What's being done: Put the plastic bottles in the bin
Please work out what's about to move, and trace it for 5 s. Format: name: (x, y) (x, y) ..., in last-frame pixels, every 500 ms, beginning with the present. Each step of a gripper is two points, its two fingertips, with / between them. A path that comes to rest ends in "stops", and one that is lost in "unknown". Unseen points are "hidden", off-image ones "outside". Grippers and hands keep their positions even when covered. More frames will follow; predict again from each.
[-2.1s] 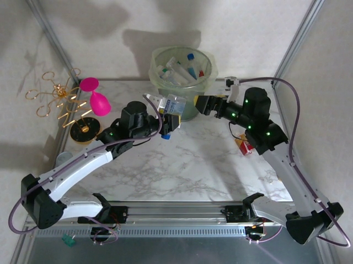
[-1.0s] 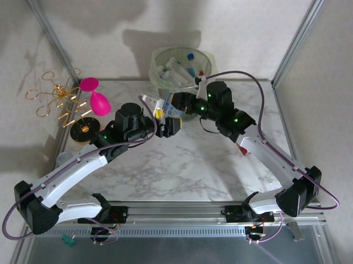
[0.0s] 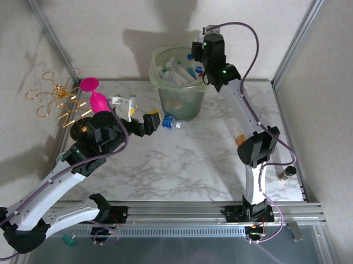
clear bottle with blue cap: (201, 52) (185, 63) (185, 64) (189, 65) stops
blue-label bottle with white cap: (165, 121) (165, 121) (165, 121) (165, 121) (165, 121) (165, 121) (165, 121) (165, 120) (162, 116) (156, 100) (161, 69)
robot's left gripper: (137, 105)/(158, 110) (139, 109)/(159, 115) (138, 110)/(159, 116) (135, 110)/(156, 115) (138, 114)/(157, 106) (148, 126)/(160, 112) (156, 126)/(165, 114) (156, 123)/(163, 112) (155, 121)/(161, 113) (146, 106)/(151, 97) (150, 60)/(155, 50)
robot's right gripper: (198, 44)/(209, 45) (180, 54)/(198, 51) (178, 57)/(191, 54) (183, 59)/(193, 58) (195, 43)/(213, 43) (221, 81)/(236, 86) (233, 90)/(248, 96) (230, 91)/(245, 97) (230, 91)/(246, 97) (228, 91)/(243, 96) (223, 91)/(239, 95)

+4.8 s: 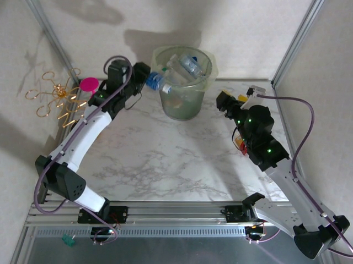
blue-label bottle with white cap: (152, 79) (175, 53) (184, 57) (183, 66) stops
robot's left gripper: (143, 78)/(147, 69) (166, 51)/(171, 43) (174, 57)/(181, 48) (168, 59)/(179, 44) (161, 50)/(168, 42) (163, 64)/(173, 57) (133, 91)/(144, 87) (147, 120)/(157, 120) (144, 120)/(154, 122) (140, 122)/(151, 122) (141, 120)/(152, 121)
robot's right gripper: (223, 92)/(239, 96) (225, 91)/(241, 96) (229, 95)/(245, 99) (228, 96)/(245, 100) (225, 98)/(241, 102) (223, 109)/(243, 116) (233, 120)/(251, 127) (236, 131)/(253, 140) (235, 139)/(248, 145) stops

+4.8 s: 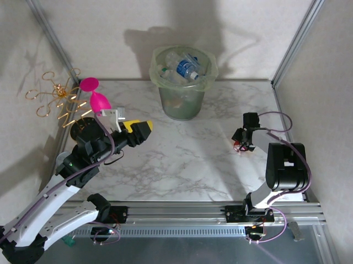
bottle with red and orange label: (241, 141) (240, 141) (240, 141) (223, 115) (194, 73) (186, 54) (193, 54) (197, 56) stops
robot's left gripper: (140, 121)/(151, 121) (141, 120)/(152, 120) (142, 120)/(153, 120) (138, 111)/(150, 112) (129, 104)/(143, 102) (127, 105)/(141, 102) (128, 105)/(143, 102) stops
robot's right gripper: (238, 138)/(248, 145) (237, 134)/(250, 141) (237, 136)/(247, 142) (236, 111)/(244, 115) (196, 57)/(207, 54) (183, 51)/(193, 47) (194, 48)/(203, 44) (196, 52)/(205, 48) (193, 54)/(208, 49) (199, 53)/(208, 51) (196, 54)/(206, 52)

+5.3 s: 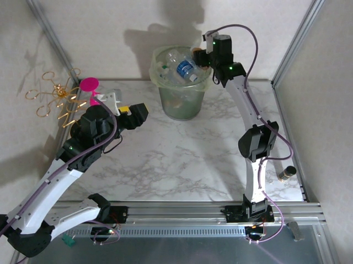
robot's left gripper: (128, 107)/(144, 104) (112, 103)/(132, 100) (119, 109)/(142, 117) (101, 124)/(122, 120) (95, 133)/(114, 127) (99, 127)/(118, 123) stops
robot's right gripper: (198, 53)/(211, 50) (204, 56)/(227, 51) (218, 101)/(240, 99) (235, 118)/(256, 121) (247, 129)/(266, 136) (239, 125)/(258, 128) stops

